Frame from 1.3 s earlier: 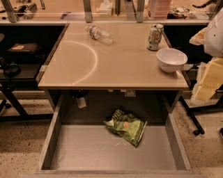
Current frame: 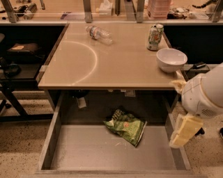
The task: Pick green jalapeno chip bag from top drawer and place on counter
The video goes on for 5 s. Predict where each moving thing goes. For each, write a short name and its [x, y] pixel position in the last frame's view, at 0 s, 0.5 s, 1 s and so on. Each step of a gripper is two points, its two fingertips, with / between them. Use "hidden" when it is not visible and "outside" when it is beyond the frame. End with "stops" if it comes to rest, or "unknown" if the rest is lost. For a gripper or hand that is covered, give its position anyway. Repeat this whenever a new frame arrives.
robot gripper: [171, 83]/[173, 145] [159, 100]/[161, 156] [155, 106]/[157, 161] [146, 108]/[146, 157] [137, 109]/[135, 153] [134, 110]/[130, 151] [133, 112]/[127, 149] [131, 117]/[126, 143] [129, 119]/[126, 139] [129, 120]/[126, 137] [129, 122]/[128, 137]

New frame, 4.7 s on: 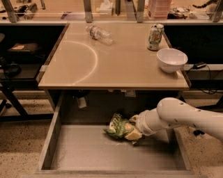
green jalapeno chip bag: [124, 129] [127, 128] [131, 122] [134, 112] [137, 102] [130, 86] [123, 70] [117, 59] [116, 57] [115, 55] [115, 55]
robot gripper: [129, 120]/[126, 137] [130, 120]/[129, 135] [133, 113]/[133, 131] [137, 103]/[138, 122] [140, 92]/[143, 113] [133, 76]/[135, 96] [126, 60]/[127, 79] [121, 50]/[121, 67] [121, 51]/[118, 65] [120, 50]/[116, 62] [121, 50]/[116, 62]

